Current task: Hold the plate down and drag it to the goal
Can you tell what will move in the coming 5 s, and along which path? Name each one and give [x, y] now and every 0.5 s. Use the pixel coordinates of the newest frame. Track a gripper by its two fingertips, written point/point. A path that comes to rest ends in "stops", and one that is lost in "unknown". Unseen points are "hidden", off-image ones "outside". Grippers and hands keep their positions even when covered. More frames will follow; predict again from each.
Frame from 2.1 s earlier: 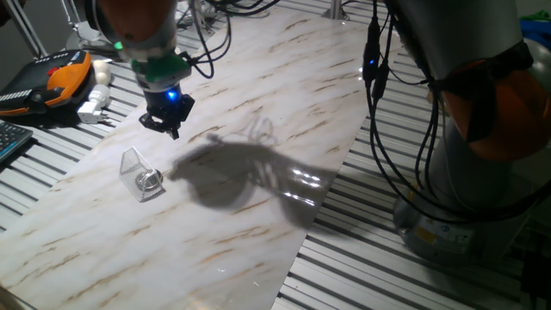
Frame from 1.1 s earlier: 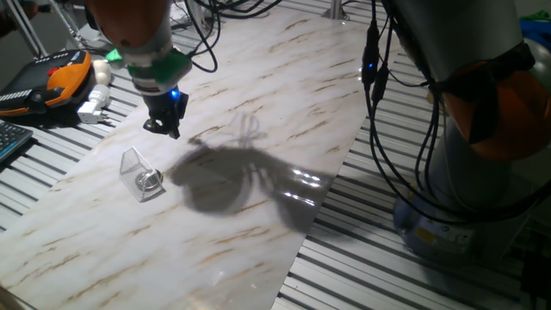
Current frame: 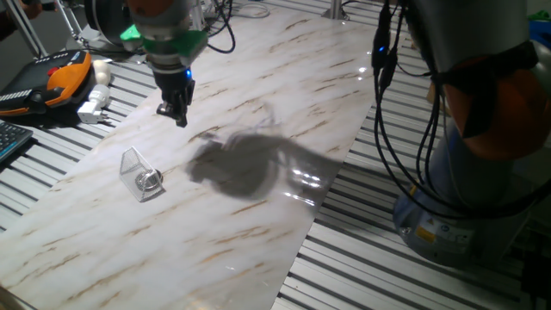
gripper: [180, 124]/[180, 124] [182, 115]/[182, 115] [181, 114]/[181, 114] [180, 115]/[180, 115] [179, 115]/[179, 115] [179, 115]/[179, 115] [175, 116]/[175, 116] [176, 115]/[176, 115] [179, 113]/[179, 113] stops

